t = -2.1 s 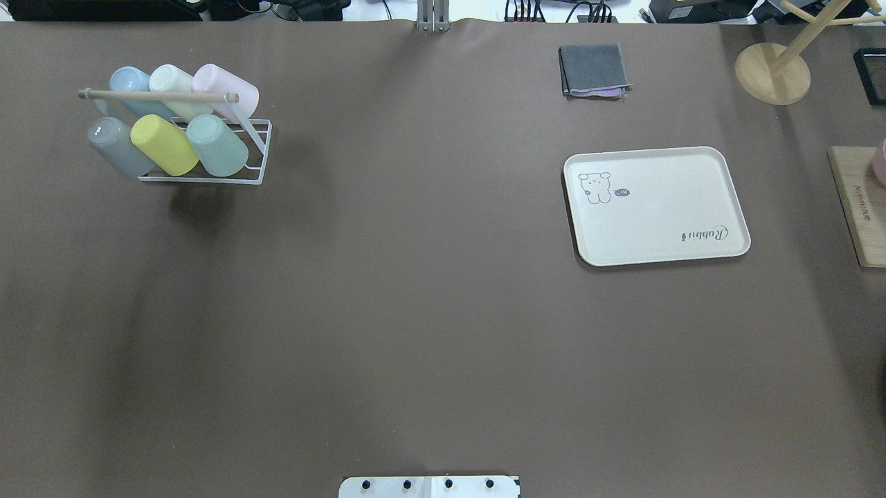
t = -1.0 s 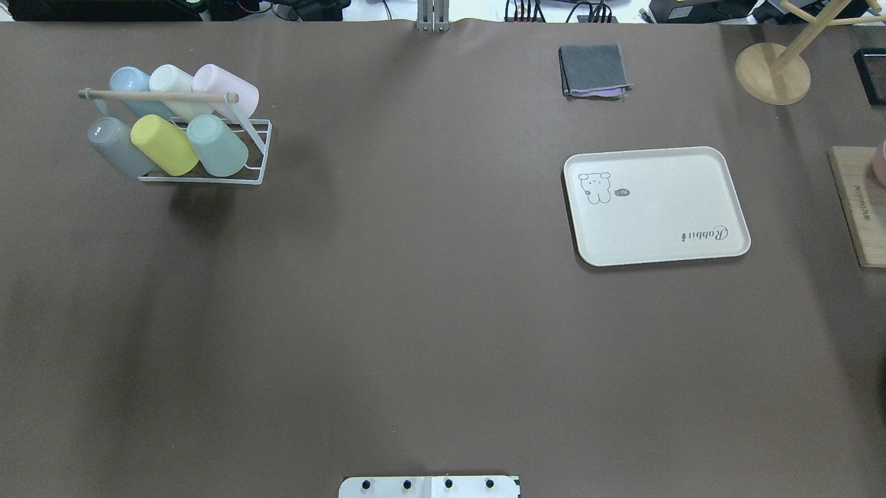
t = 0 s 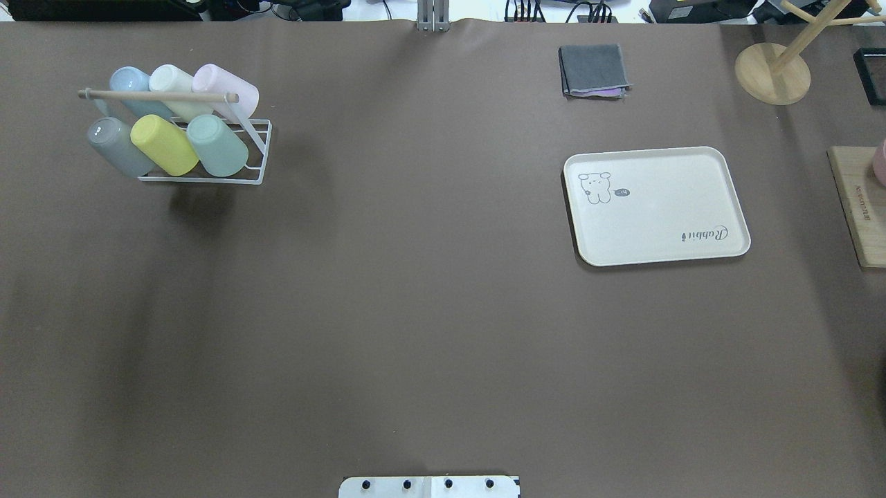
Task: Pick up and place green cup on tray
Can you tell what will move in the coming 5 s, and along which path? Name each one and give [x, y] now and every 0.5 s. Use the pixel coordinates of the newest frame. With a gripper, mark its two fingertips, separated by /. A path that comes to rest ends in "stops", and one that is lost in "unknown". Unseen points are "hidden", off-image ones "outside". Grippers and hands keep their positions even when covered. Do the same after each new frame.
robot's left gripper: outside outside outside outside outside outside [19, 125]/[88, 109] [121, 169]/[188, 166] [185, 176]/[239, 208] [216, 168]/[241, 228] [226, 128]/[199, 181]
robot's right gripper: outside outside outside outside [777, 188]/[821, 191] [728, 179]/[768, 181] [724, 185]/[754, 186] [727, 187]/[745, 188] [723, 190]/[741, 190] [720, 192]/[736, 192] [724, 193]/[729, 193]

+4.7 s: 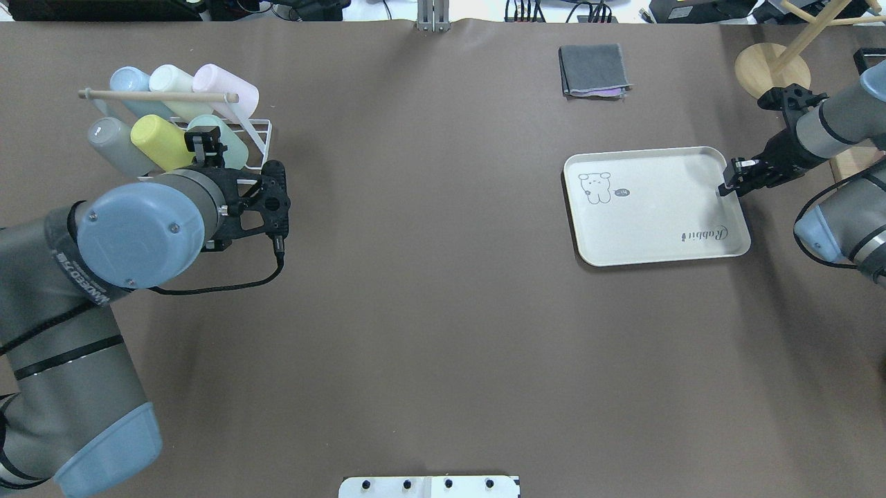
white rectangular tray: [656, 206] [654, 206] [625, 198] [594, 188] [532, 189] [431, 205] [421, 232] [426, 248] [429, 252] [432, 255] [436, 260]
robot's left gripper: [218, 151]/[225, 213] [233, 127]/[195, 172] [238, 147]/[191, 180] [236, 177]/[187, 204] [233, 173]/[182, 196] [235, 164]/[184, 187] [236, 138]/[185, 161] [233, 131]/[181, 152] [235, 124]/[183, 144] stops
robot's right gripper: [720, 192]/[735, 192] [726, 193]/[728, 193] [721, 189]/[722, 189] [699, 176]/[700, 176] [616, 176]/[618, 177] [525, 199]/[527, 199] [509, 217]/[510, 217] [509, 228]/[511, 228] [513, 231]/[514, 231] [515, 237]/[517, 237] [519, 243]/[521, 243]

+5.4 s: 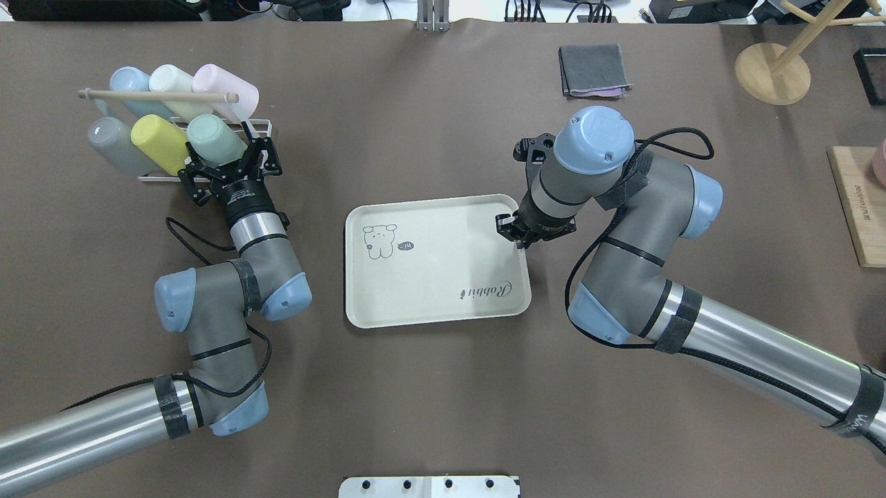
green cup: [219, 144] [219, 140] [218, 138] [215, 133] [210, 132] [205, 132] [205, 135] [200, 132] [192, 120] [186, 104] [200, 91]
robot's left gripper: [240, 124]/[188, 142] [238, 123]/[192, 140] [234, 121]/[195, 135] [231, 116]/[192, 131] [226, 114]/[187, 129] [223, 115]/[184, 130] [224, 118]/[183, 133] [220, 115]/[178, 130] [213, 101]/[168, 115] [206, 81]/[160, 96] [222, 66]/[185, 90]
robot's right gripper: [520, 244]/[522, 244] [517, 245]/[525, 245] [509, 237]/[553, 238] [582, 193]/[629, 190] [721, 161]/[770, 156] [866, 177]/outside outside outside outside outside outside

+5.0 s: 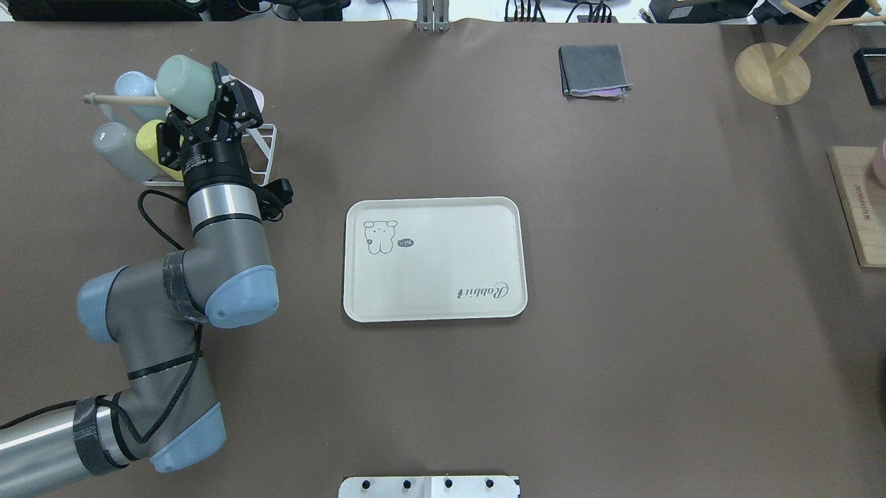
green cup: [192, 90] [271, 102] [342, 128] [409, 161] [442, 190] [453, 213] [455, 228] [456, 236] [458, 236] stops
robot's left gripper: [217, 65]/[178, 88] [286, 72]/[263, 103] [350, 101]/[353, 140] [405, 144]/[425, 181] [436, 177]/[461, 208] [448, 204]/[472, 234] [449, 222]/[471, 252] [450, 228]/[472, 257] [450, 228]/[472, 258] [448, 224]/[473, 258] [446, 219]/[475, 260]

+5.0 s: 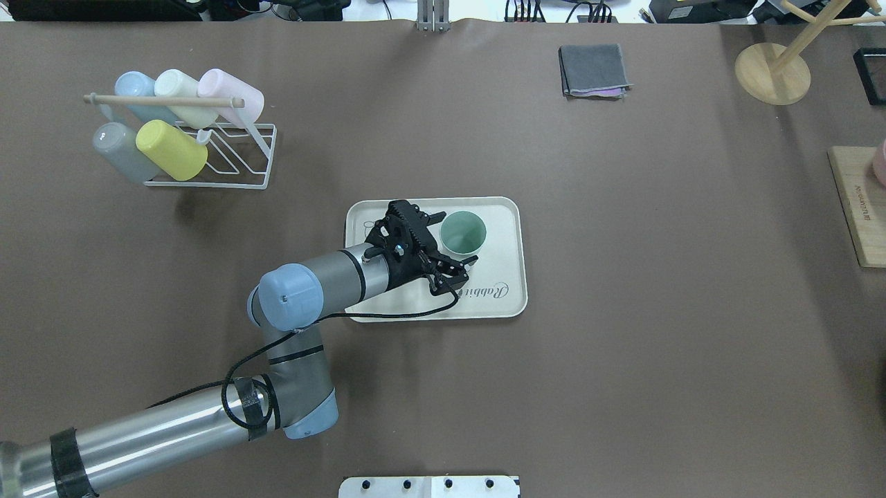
robot's left gripper: [446, 219]/[475, 259] [461, 210]/[490, 254] [467, 177]/[501, 223] [456, 93]/[502, 137] outside/[430, 38] outside outside outside outside outside outside

